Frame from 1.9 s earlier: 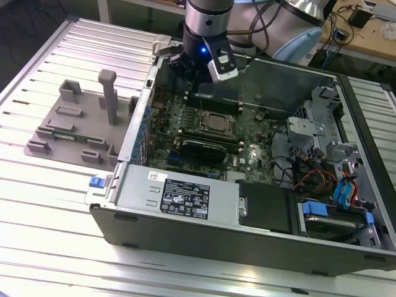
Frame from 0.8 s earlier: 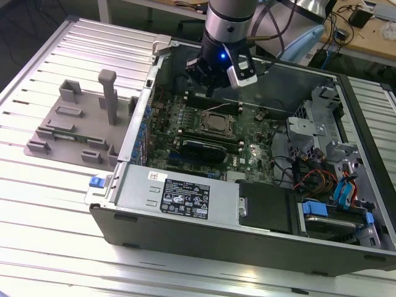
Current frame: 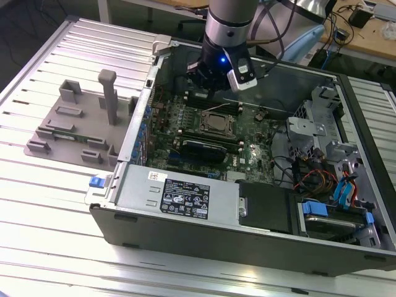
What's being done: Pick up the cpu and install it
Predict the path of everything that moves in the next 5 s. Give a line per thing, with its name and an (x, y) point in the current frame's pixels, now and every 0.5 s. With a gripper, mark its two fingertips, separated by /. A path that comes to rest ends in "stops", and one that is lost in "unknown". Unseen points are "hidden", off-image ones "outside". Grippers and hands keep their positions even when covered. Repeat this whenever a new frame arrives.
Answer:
robot gripper: (209, 99)/(212, 100) (210, 101)/(213, 102) (212, 103)/(215, 104) (214, 106)/(217, 106) (216, 108)/(219, 108) (217, 109)/(220, 109) stops

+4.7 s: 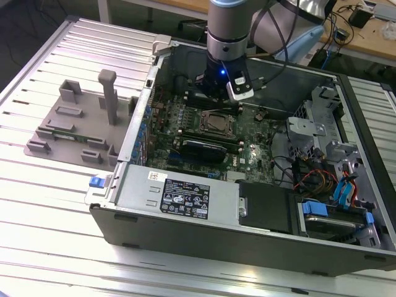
robot gripper: (217, 111)/(220, 111) (217, 111)/(220, 112) (217, 112)/(221, 113) (218, 113)/(221, 113) (218, 113)/(221, 114) (218, 113)/(221, 114) (218, 113)/(221, 114) (218, 114)/(221, 114) (217, 116)/(220, 116) (217, 116)/(220, 116) (216, 120)/(220, 121)

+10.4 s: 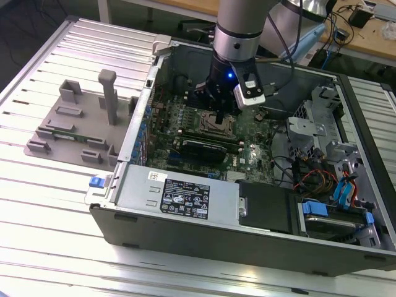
robot gripper: (217, 124)/(220, 124) (217, 128)/(220, 129) (216, 130)/(219, 131) (215, 131)/(218, 131) (213, 131)/(217, 132) (212, 131)/(215, 132) (211, 131)/(214, 132) (209, 132)/(212, 132) (207, 132)/(210, 132) (205, 132)/(208, 133) (203, 133)/(207, 134)

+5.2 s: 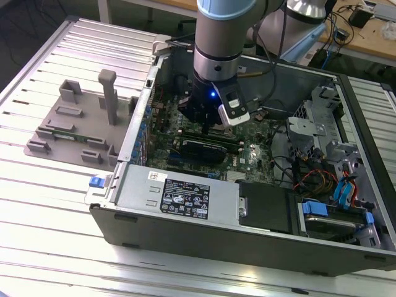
robot gripper: (203, 134)/(206, 134) (203, 134)/(206, 134) (202, 134)/(205, 135) (202, 134)/(205, 135) (201, 134)/(204, 135) (200, 133)/(203, 133) (199, 133)/(202, 134) (198, 133)/(202, 134) (198, 133)/(201, 134) (198, 129)/(201, 130) (200, 126)/(203, 127)

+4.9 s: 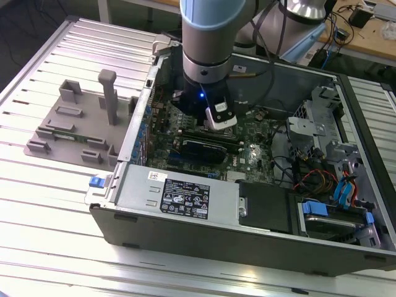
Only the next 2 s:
robot gripper: (199, 126)/(202, 126) (203, 128)/(206, 128) (208, 128)/(211, 128) (213, 126)/(216, 126) (218, 124)/(221, 124)

